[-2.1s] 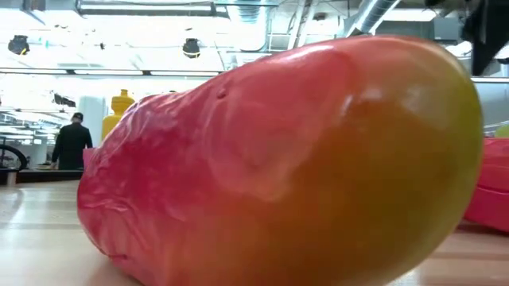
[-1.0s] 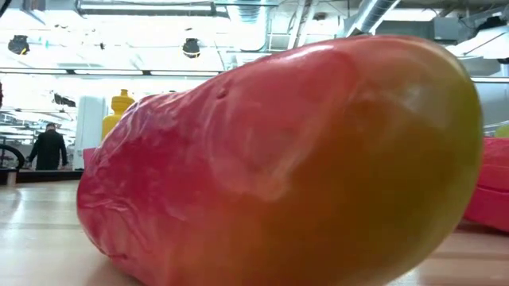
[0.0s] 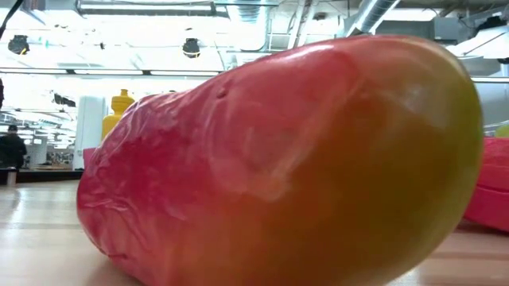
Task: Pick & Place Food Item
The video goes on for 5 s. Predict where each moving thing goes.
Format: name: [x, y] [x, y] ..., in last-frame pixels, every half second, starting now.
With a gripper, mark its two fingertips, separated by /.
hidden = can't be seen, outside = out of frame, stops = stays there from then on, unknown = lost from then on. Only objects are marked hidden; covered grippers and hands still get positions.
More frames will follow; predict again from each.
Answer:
red-green mango: [286, 168] [286, 168] [286, 168] [286, 168] [286, 168] [286, 168] [286, 168] [282, 170] [284, 114] [298, 28] hidden
pale yellow food piece: hidden hidden hidden [482, 88] [481, 116] [483, 128] stops
robot's left gripper: outside outside outside outside outside outside outside [306, 111]/outside [293, 204]/[236, 190] [314, 9]/outside outside
robot's right gripper: outside outside outside [454, 101]/[459, 100] [443, 105]/[450, 102] [436, 107]/[453, 102] [435, 96]/[447, 99] [446, 92]/[452, 96] [446, 91]/[451, 96] [427, 72]/[428, 87] outside

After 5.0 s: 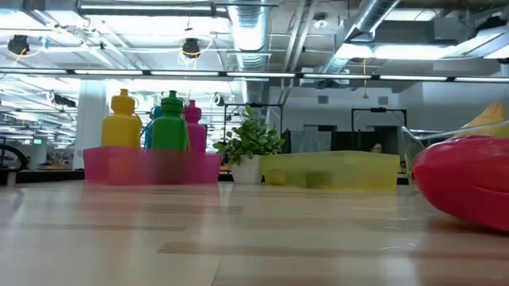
robot's left gripper: outside outside outside outside outside outside outside outside outside outside [477, 73]/outside
robot's right gripper: outside outside outside outside outside outside [499, 63]/[507, 77] outside outside outside outside

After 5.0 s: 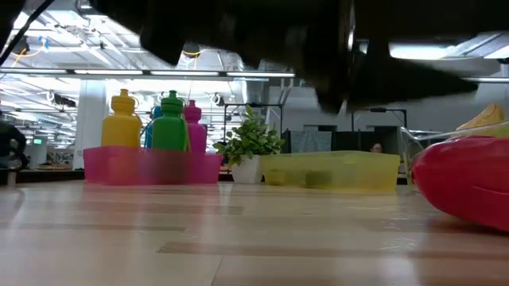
robot's left gripper: [477, 73]/outside [462, 154]/outside [441, 163]/outside [480, 163]/outside outside [443, 108]/[474, 87] outside outside outside outside outside

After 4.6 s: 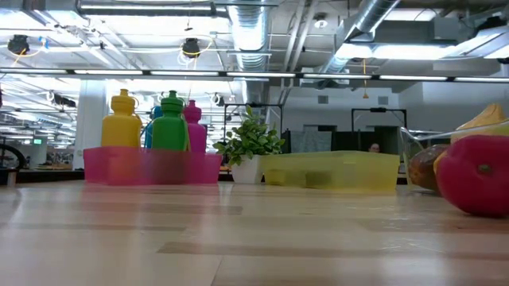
red-green mango: hidden hidden hidden hidden [444, 36] [479, 89] [472, 116] [474, 128] stops
robot's right gripper: outside outside outside outside [408, 31]/[420, 42] [439, 103]/[464, 109] [424, 112]/[456, 120] [392, 21]/[409, 60] [487, 58]/[418, 95] [504, 159]/[424, 167] outside/[449, 204]

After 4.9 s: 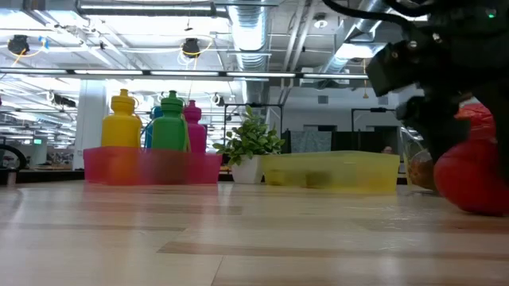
red fruit with green stem: [479, 176] hidden hidden hidden hidden hidden [503, 84] [488, 102] [495, 95] [494, 96] [487, 101]
robot's left gripper: outside outside [115, 13]/[111, 2] [117, 34]/[116, 34] [123, 46]/[123, 46] [125, 54]/[125, 54] [125, 59]/[125, 59] [126, 57]/[126, 57] [126, 57]/[126, 57] [127, 41]/[126, 41] [128, 30]/[128, 30]
robot's right gripper: outside/[447, 192] outside/[469, 219] [407, 106]/[392, 128] outside outside outside [469, 81]/[488, 87] [459, 109]/[485, 112] [403, 0]/[414, 28] outside [423, 23]/[423, 23]

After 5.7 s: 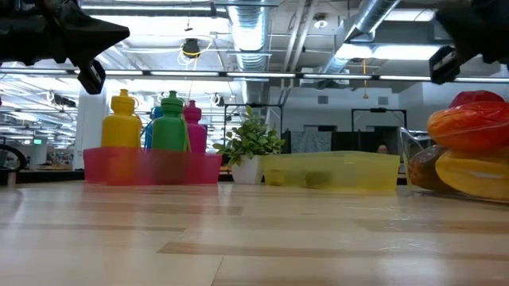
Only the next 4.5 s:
robot's left gripper: [130, 34]/[130, 34] [131, 43]/[131, 43] [124, 54]/[124, 54] [92, 42]/[92, 42] [104, 48]/[104, 48] [115, 56]/[114, 56] [119, 80]/[119, 80] [119, 82]/[119, 82] [117, 39]/[117, 39] [119, 53]/[119, 53]
robot's right gripper: [429, 28]/[429, 28] [444, 52]/[444, 52] [433, 58]/[433, 58] [431, 59]/[431, 59] stops

